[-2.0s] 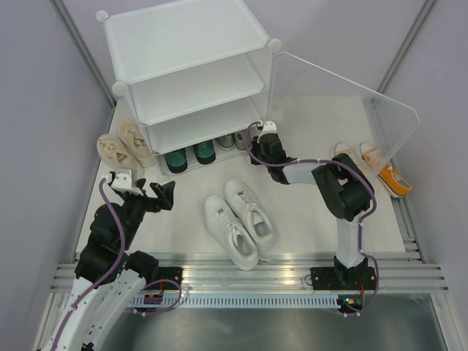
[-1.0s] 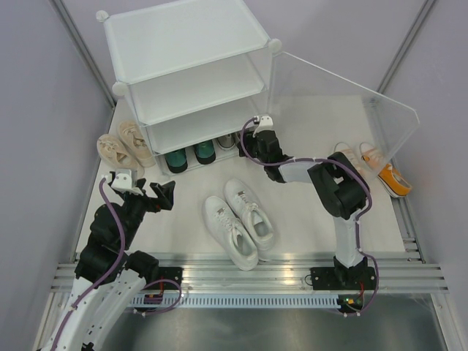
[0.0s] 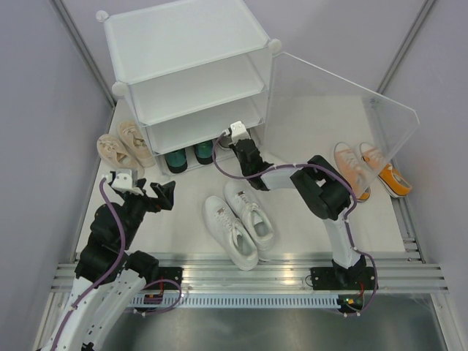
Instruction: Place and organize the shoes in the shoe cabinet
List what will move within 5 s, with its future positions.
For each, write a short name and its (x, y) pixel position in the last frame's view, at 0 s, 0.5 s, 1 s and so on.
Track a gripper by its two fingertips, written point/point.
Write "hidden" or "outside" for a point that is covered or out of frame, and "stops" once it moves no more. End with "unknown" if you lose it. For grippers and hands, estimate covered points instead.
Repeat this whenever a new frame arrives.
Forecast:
white sneaker: (230, 233) (230, 233) (230, 233) (230, 233) (230, 233) (229, 233) (224, 226) (209, 206) stops
robot's right gripper: (245, 141)/(246, 141) (242, 140)/(254, 134) (239, 145)/(258, 136) (247, 182)/(257, 176) (240, 235)/(246, 229) (243, 241)/(251, 235) (240, 232)/(240, 232) (221, 206)/(221, 206) (217, 206)/(226, 200) (217, 211)/(229, 202) (215, 226)/(233, 211)

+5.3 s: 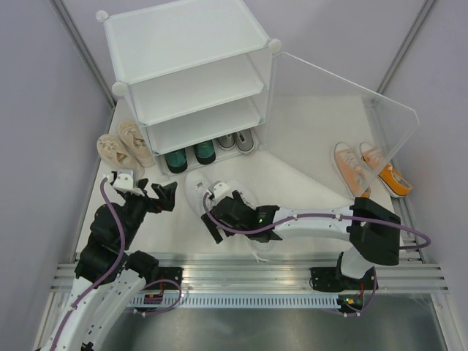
white sneaker: (208, 205) (209, 205) (210, 206) (210, 206) (211, 206) (212, 207) (214, 208) (218, 211) (214, 209) (208, 203) (203, 197)
robot's left gripper: (148, 178)/(175, 182) (147, 178)/(174, 181) (147, 178)/(174, 181) (144, 179)/(171, 181) (136, 179)/(164, 180) (134, 179)/(162, 179) (135, 179)/(163, 179) (155, 178)/(181, 181) (174, 183)/(197, 189) (169, 182)/(193, 188) (164, 183)/(189, 188)
robot's right gripper: (213, 230)/(232, 214) (207, 229)/(226, 215) (208, 227)/(225, 215) (213, 222)/(229, 210) (216, 223)/(232, 211) (216, 220)/(230, 202) (216, 221)/(231, 205) (214, 217)/(229, 200) (205, 214)/(219, 196) (197, 211)/(211, 193) (191, 211)/(205, 193)

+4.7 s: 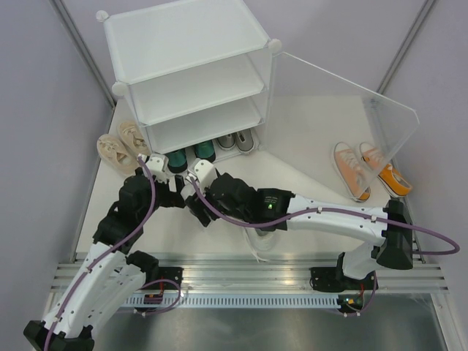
white sneaker: (205, 199) (202, 196) (200, 192) (200, 189) (200, 190) (202, 192) (205, 195) (208, 197) (210, 199) (214, 204) (216, 208)
robot's left gripper: (165, 183)/(189, 188) (163, 182)/(188, 188) (162, 182)/(187, 187) (160, 182)/(186, 187) (162, 182)/(188, 187) (161, 182)/(187, 187) (166, 182)/(191, 188) (171, 182)/(194, 190) (172, 183)/(196, 191) stops
robot's right gripper: (191, 211)/(205, 193) (190, 210)/(205, 192) (189, 211)/(204, 192) (187, 212)/(204, 191) (195, 214)/(213, 194) (197, 216)/(215, 196) (204, 218)/(222, 197) (208, 223)/(225, 200) (211, 224)/(228, 201) (218, 223)/(235, 201) (221, 225)/(234, 205)

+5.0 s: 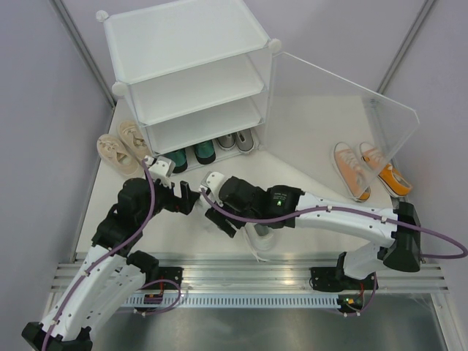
white sneaker: (216, 208) (217, 209) (219, 196) (216, 172) (212, 167) (209, 164) (220, 185) (230, 212) (225, 227) (223, 235) (228, 244)
robot's left gripper: (175, 184)/(198, 193) (171, 183)/(195, 191) (142, 179)/(170, 180) (110, 186)/(137, 175) (109, 187)/(136, 175) (110, 187)/(137, 175) (115, 186)/(142, 175) (162, 179)/(187, 184) (189, 186)/(209, 199) stops
robot's right gripper: (221, 225)/(234, 205) (225, 226)/(238, 206) (230, 216)/(246, 198) (223, 196)/(241, 179) (209, 188)/(228, 172) (206, 178)/(226, 163) (212, 194)/(230, 178) (228, 228)/(243, 211) (232, 247)/(245, 229) (229, 258)/(244, 237) (230, 258)/(244, 238)

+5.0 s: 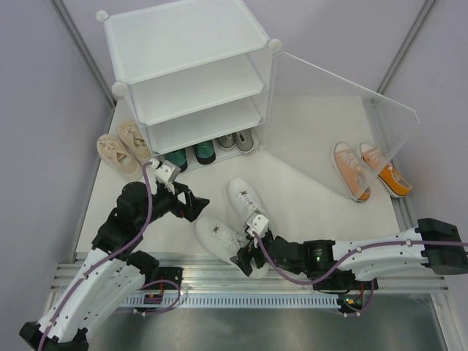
white sneaker: (229, 245) (229, 244) (229, 244) (229, 244) (229, 245) (229, 245) (225, 237) (213, 204) (201, 164) (195, 147) (192, 142)
robot's left gripper: (188, 187)/(208, 199) (180, 182)/(202, 194) (180, 182)/(202, 194) (180, 182)/(202, 194) (180, 183)/(202, 194) (180, 183)/(202, 194) (162, 179)/(187, 187) (133, 180)/(161, 178) (115, 187)/(143, 176) (120, 185)/(148, 177) (122, 185)/(150, 177)
robot's right gripper: (231, 259)/(245, 239) (237, 271)/(250, 248) (245, 270)/(260, 247) (242, 269)/(257, 245) (237, 262)/(252, 240) (230, 262)/(243, 241) (229, 255)/(239, 241) (214, 222)/(226, 209) (203, 168)/(218, 158) (191, 152)/(206, 143) (185, 146)/(201, 138)

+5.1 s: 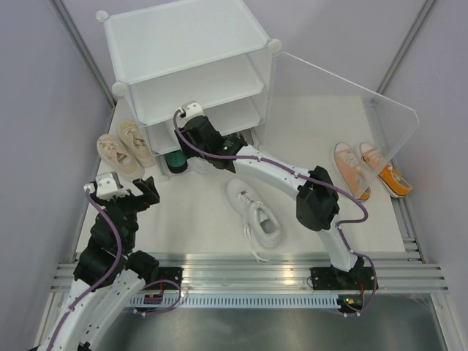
white sneaker: (191, 141) (187, 138) (186, 137) (185, 136) (184, 136) (183, 136) (183, 135) (182, 134) (182, 132) (179, 128) (176, 124)
robot's left gripper: (123, 185)/(150, 177) (126, 184)/(153, 177) (128, 184)/(155, 178) (129, 183)/(157, 178) (130, 183)/(157, 178) (131, 183)/(158, 178) (129, 183)/(157, 178) (112, 188)/(139, 175) stops
robot's right gripper: (185, 146)/(201, 138) (179, 140)/(195, 133) (175, 141)/(193, 132) (170, 141)/(191, 131) (170, 139)/(192, 130) (174, 140)/(194, 131) (190, 157)/(209, 145) (190, 161)/(208, 148) (183, 158)/(199, 146) (173, 147)/(189, 136) (165, 140)/(181, 130)

